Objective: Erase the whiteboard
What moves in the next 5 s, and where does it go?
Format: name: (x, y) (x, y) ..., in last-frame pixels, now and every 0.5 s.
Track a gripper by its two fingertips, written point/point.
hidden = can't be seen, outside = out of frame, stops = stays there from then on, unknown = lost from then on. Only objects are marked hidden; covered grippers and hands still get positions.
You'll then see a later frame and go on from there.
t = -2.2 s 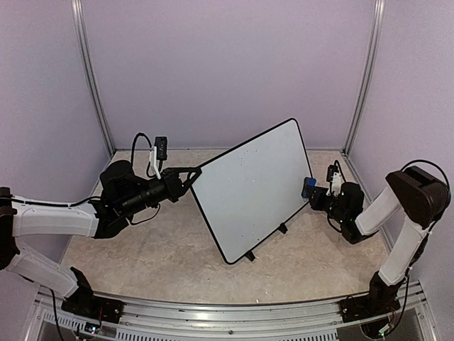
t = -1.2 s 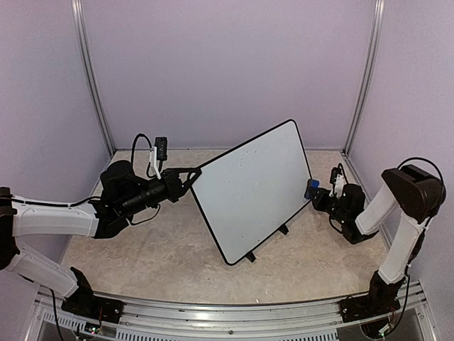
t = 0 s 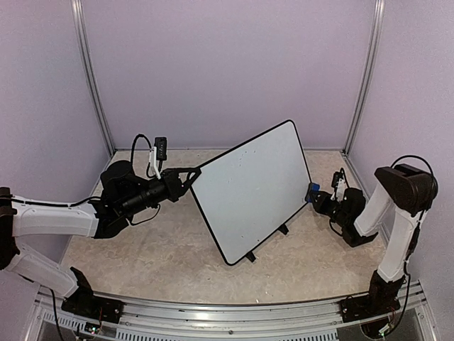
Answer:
blue eraser: (312, 193) (313, 181) (313, 192) (312, 189) (310, 191) (307, 194) (312, 191) (298, 196) (279, 205) (265, 217) (259, 232)
robot's right gripper: (311, 192)/(314, 193) (312, 171)/(316, 172) (312, 193)/(315, 195) (312, 183)/(315, 184) (307, 187)/(310, 189) (302, 195)/(305, 196) (312, 190)/(315, 192) (300, 195)/(303, 197) (272, 205)/(275, 205) (259, 219)/(263, 219) (257, 234)/(261, 233)

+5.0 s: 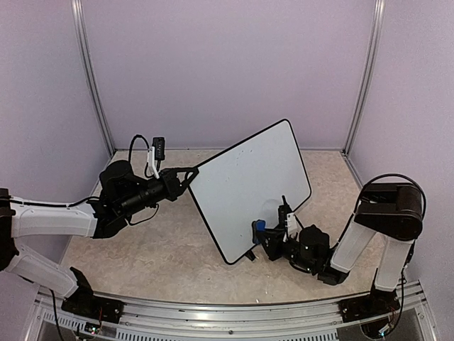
blue eraser: (259, 232) (260, 235) (252, 222) (258, 229) (243, 198) (223, 174) (211, 182) (216, 179) (239, 163) (239, 160) (245, 163)
robot's right gripper: (257, 234)/(261, 232) (260, 238)/(264, 236) (249, 220)/(254, 218) (258, 231)/(263, 228) (243, 213)/(249, 210) (225, 170)/(231, 168) (204, 188)/(209, 185) (223, 176)/(230, 174) (253, 156)/(259, 155) (228, 166)/(234, 164) (255, 159)/(262, 158)

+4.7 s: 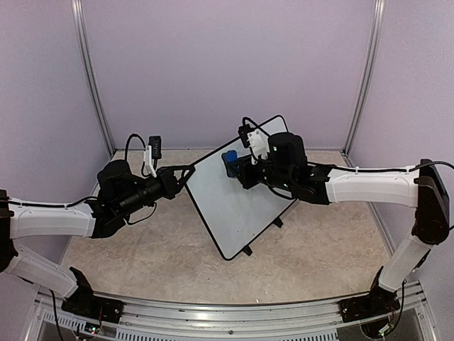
black-framed whiteboard: (248, 185) (250, 185) (250, 190) (250, 196) (253, 198) (256, 198) stops
blue eraser: (230, 164) (259, 162) (282, 175) (304, 192) hidden hidden hidden hidden hidden hidden hidden
robot's left gripper: (193, 169)/(194, 169) (195, 169)/(196, 169) (200, 181)/(203, 182) (202, 191)/(207, 194) (198, 190)/(208, 196) (200, 193)/(201, 193) stops
robot's right gripper: (230, 165)/(236, 162) (262, 161)/(269, 160) (272, 166)/(279, 165) (302, 187)/(309, 188) (305, 210)/(320, 215) (310, 191)/(331, 203) (312, 177)/(331, 190) (325, 178)/(341, 194) (321, 180)/(333, 197) (320, 177)/(330, 195) (326, 174)/(334, 192)

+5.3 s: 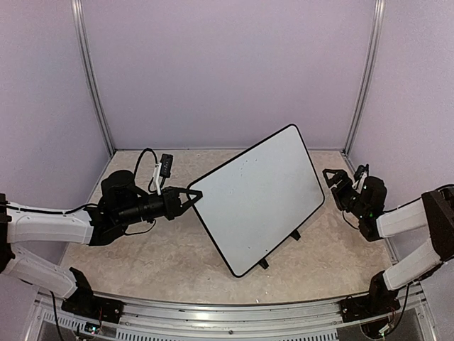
black-framed whiteboard: (258, 199) (258, 199) (255, 202) (252, 205) (249, 209) (249, 209) (249, 209) (249, 209) (249, 208) (241, 204) (230, 198)
robot's left gripper: (200, 193)/(201, 193) (199, 193)/(200, 193) (198, 193)/(199, 193) (193, 193)/(194, 193) (189, 186)/(195, 189) (174, 177)/(187, 180) (153, 173)/(169, 170) (144, 173)/(160, 167) (142, 174)/(158, 168) (141, 175)/(157, 168) (138, 174)/(153, 166)
robot's right gripper: (324, 170)/(332, 188) (324, 176)/(336, 192) (321, 191)/(337, 204) (319, 195)/(336, 207) (296, 206)/(319, 210) (291, 217)/(314, 216) (300, 225)/(316, 222) (296, 232)/(309, 228) (294, 236)/(305, 232) (292, 233)/(297, 231) (277, 237)/(281, 235)

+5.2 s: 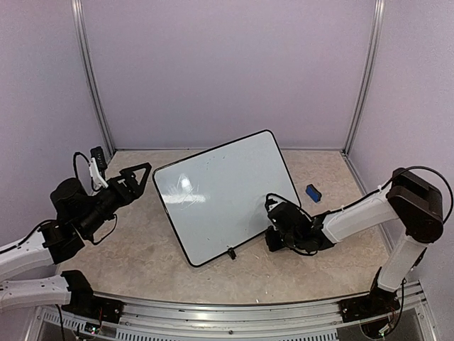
black-framed whiteboard: (226, 196) (216, 185) (213, 180) (209, 175) stops
robot's left gripper: (133, 173)/(148, 164) (126, 173)/(141, 162) (126, 174)/(141, 163) (131, 182)/(147, 173) (143, 194)/(162, 189) (153, 195)/(175, 191) (159, 189)/(183, 187) (165, 185)/(190, 182) stops
robot's right gripper: (267, 235)/(271, 234) (240, 224)/(244, 223) (226, 221)/(236, 220) (224, 242)/(250, 234) (247, 229)/(275, 214) (268, 212)/(296, 195) (271, 216)/(296, 197) stops

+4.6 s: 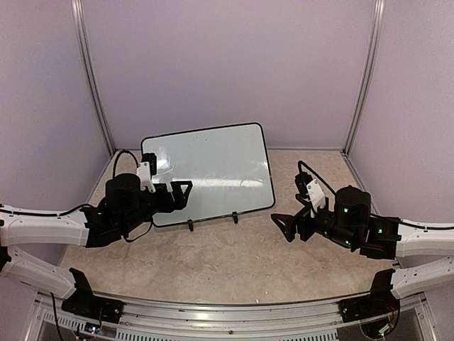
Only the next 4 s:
robot's left gripper: (166, 185)/(190, 183) (165, 185)/(190, 182) (165, 185)/(190, 182) (165, 184)/(190, 181) (162, 181)/(187, 178) (154, 190)/(179, 188) (139, 204)/(160, 201) (143, 205)/(164, 203) (142, 201)/(164, 198)
robot's right gripper: (272, 216)/(296, 197) (273, 217)/(296, 198) (273, 217)/(296, 198) (273, 218)/(297, 199) (273, 219)/(297, 200) (274, 214)/(298, 200) (276, 197)/(301, 186) (274, 202)/(300, 190) (279, 201)/(304, 187)

